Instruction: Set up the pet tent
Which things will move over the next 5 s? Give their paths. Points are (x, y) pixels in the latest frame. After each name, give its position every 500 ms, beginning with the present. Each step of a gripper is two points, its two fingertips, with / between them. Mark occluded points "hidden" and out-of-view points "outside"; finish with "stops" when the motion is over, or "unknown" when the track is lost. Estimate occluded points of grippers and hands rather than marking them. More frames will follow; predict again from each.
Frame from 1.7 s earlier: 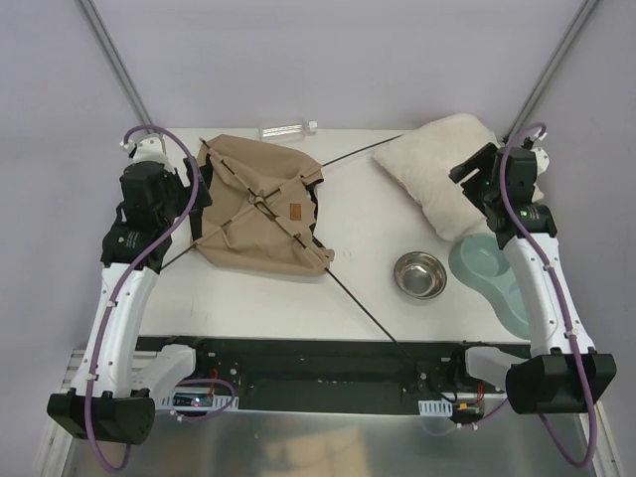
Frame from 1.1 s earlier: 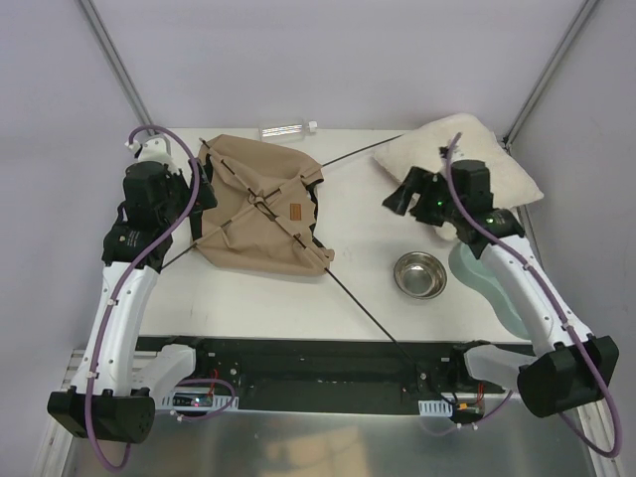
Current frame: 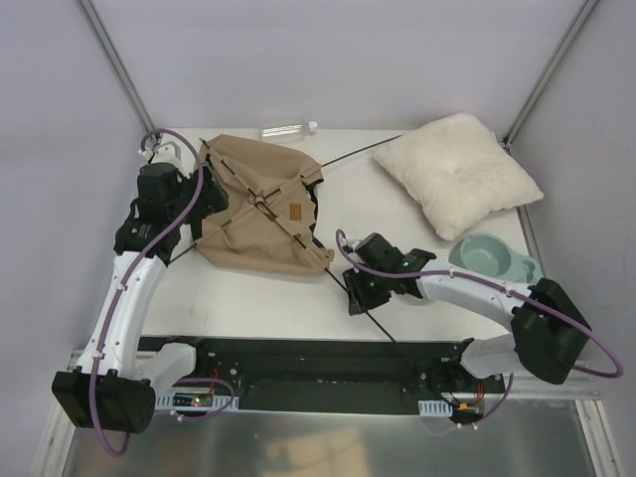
tan pet tent with black poles: (261, 206) (261, 205) (261, 205) (261, 203) (260, 203) (260, 202) (261, 196) (269, 188) (301, 170) (338, 181) (346, 183)
cream fluffy cushion: (458, 175) (458, 175) (458, 175) (458, 175) (458, 175) (458, 175) (458, 175) (458, 175) (463, 175) (476, 181) (480, 183)
robot's left gripper: (192, 204)/(226, 193) (193, 204)/(227, 192) (202, 203)/(233, 186) (210, 198)/(238, 182) (235, 173)/(244, 166) (248, 179)/(249, 178) (250, 175)/(251, 175) (253, 156)/(254, 156) (295, 134)/(296, 133) (337, 150)/(338, 150) (342, 161)/(343, 161)
robot's right gripper: (350, 313)/(359, 309) (351, 314)/(352, 313) (349, 312)/(350, 311) (347, 307)/(348, 307) (348, 306)/(349, 306) (347, 307)/(348, 306) (351, 307)/(352, 307) (357, 289)/(358, 289) (383, 286)/(384, 286) (408, 263)/(409, 262) (390, 247)/(392, 246)

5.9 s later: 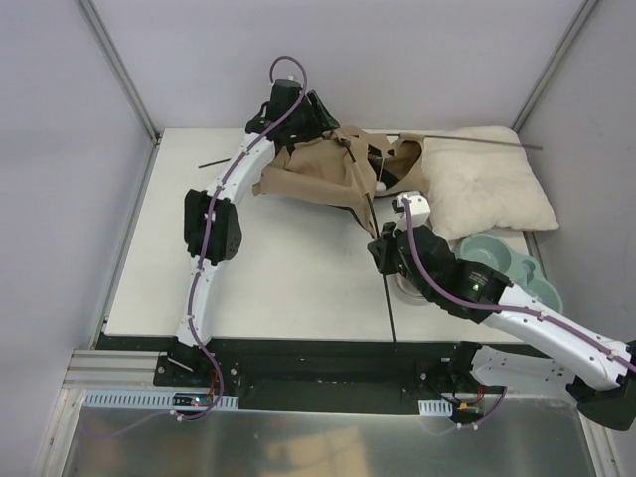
tan pet tent with black poles: (343, 173) (343, 173) (337, 176) (330, 175) (325, 171) (323, 155) (325, 157) (324, 154) (320, 152) (314, 147) (314, 131)
robot's left gripper: (327, 136)/(340, 127) (310, 128)/(338, 117) (308, 125)/(336, 116) (287, 120)/(318, 117) (281, 95)/(314, 93) (303, 145)/(324, 141) (319, 161)/(324, 160) (322, 152)/(322, 152) (318, 142)/(318, 142) (286, 130)/(312, 120) (252, 110)/(282, 104)
robot's right gripper: (371, 244)/(373, 244) (369, 249)/(371, 249) (367, 253)/(368, 253) (361, 257)/(362, 257) (352, 260)/(353, 260) (323, 225)/(324, 225) (311, 228)/(313, 228) (308, 246)/(325, 243) (319, 271)/(319, 271) (315, 272)/(316, 271) (312, 259)/(313, 258)

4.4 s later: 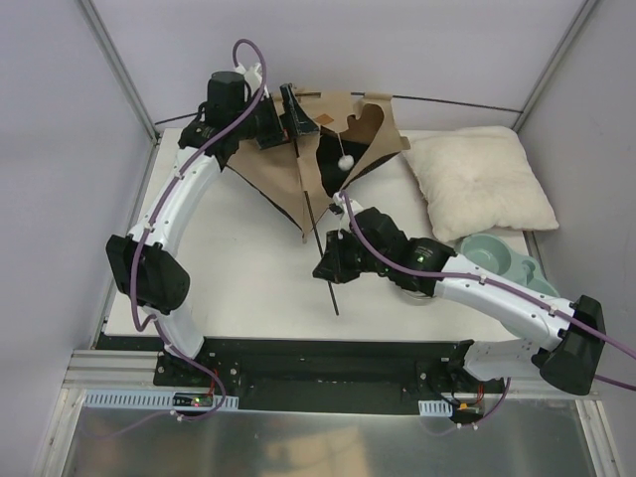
tan pet tent with black poles: (314, 150) (314, 134) (314, 118) (314, 104) (314, 103) (315, 101) (315, 100) (315, 99) (315, 98) stops
robot's left gripper: (292, 136)/(318, 126) (258, 110)/(287, 102) (250, 172)/(277, 174) (284, 182)/(304, 192) (298, 166)/(317, 180) (297, 159)/(315, 172) (307, 164)/(309, 166) (307, 171)/(308, 171) (303, 175)/(303, 176) (299, 179)/(300, 179) (296, 183)/(296, 184)
robot's right gripper: (316, 272)/(317, 272) (312, 263)/(313, 263) (298, 224)/(299, 224) (298, 198)/(298, 198) (293, 192)/(294, 193) (291, 189)/(292, 189) (290, 189)/(290, 189) (299, 186)/(300, 186) (299, 165)/(299, 165) (293, 153)/(294, 154) (292, 148)/(293, 149)

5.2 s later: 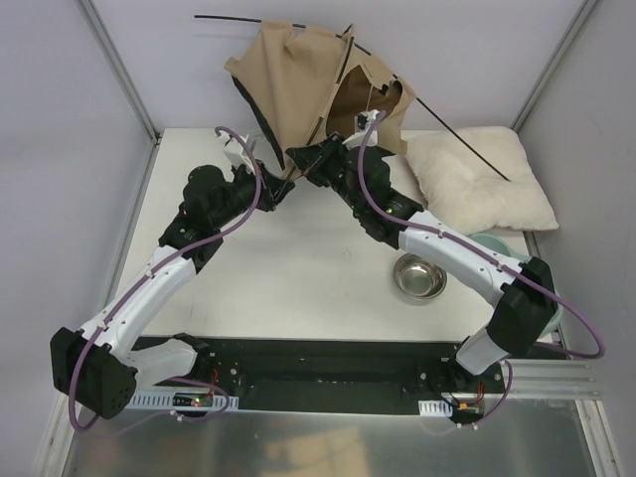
robot's right gripper: (291, 150)/(292, 150) (290, 159)/(298, 162) (285, 177)/(293, 178) (284, 180)/(285, 180) (288, 173)/(288, 173) (289, 163)/(290, 163) (296, 157)/(296, 157) (298, 148)/(298, 148) (297, 148)/(298, 148) stops

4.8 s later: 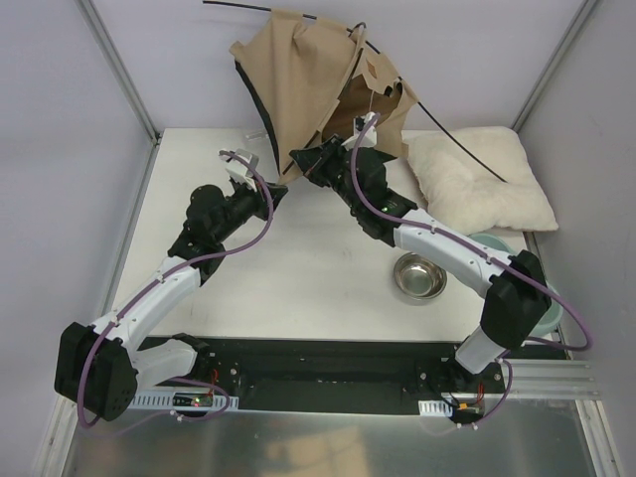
tan pet tent with black poles: (320, 87) (319, 87) (319, 87) (319, 86) (318, 86) (317, 88) (315, 89) (313, 92) (311, 104) (309, 134) (314, 160)
robot's left gripper: (285, 187)/(286, 187) (283, 185)/(284, 186) (281, 182)/(282, 182) (280, 179)/(281, 179) (281, 181)/(281, 181) (281, 180)/(282, 180) (279, 184)/(280, 184) (277, 186)/(278, 186) (257, 178)/(271, 183) (243, 173)/(270, 179) (226, 158)/(256, 160)
robot's right gripper: (296, 151)/(296, 151) (294, 150)/(294, 150) (294, 148)/(294, 149) (291, 147)/(291, 147) (289, 147)/(290, 147) (281, 147)/(281, 147) (282, 153)/(283, 153) (274, 160)/(275, 160) (280, 193)/(280, 193) (292, 226)/(292, 225) (327, 259)/(329, 258)

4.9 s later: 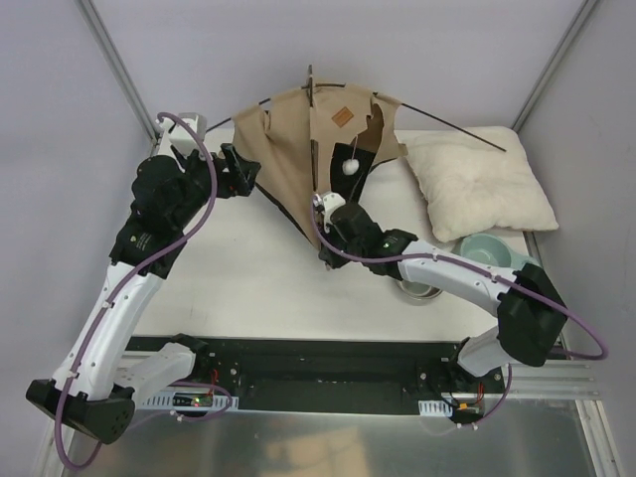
tan pet tent with black poles: (315, 156) (306, 188) (306, 189) (307, 189) (307, 188) (329, 173) (343, 174) (344, 178) (344, 178) (328, 174) (302, 185)
robot's left gripper: (228, 159)/(258, 161) (222, 175)/(250, 174) (226, 183)/(253, 182) (210, 183)/(239, 182) (204, 188)/(234, 187) (210, 193)/(240, 193) (211, 186)/(242, 191) (237, 198)/(259, 202) (257, 202)/(259, 202) (244, 201)/(246, 201) (232, 205)/(234, 205)
robot's right gripper: (321, 254)/(322, 254) (342, 274)/(356, 266) (333, 261)/(358, 245) (283, 221)/(305, 207) (297, 201)/(297, 201) (348, 165)/(349, 165) (371, 163)/(372, 163) (372, 170)/(373, 170) (374, 163)/(375, 163) (369, 156)/(370, 155) (355, 157)/(371, 149)

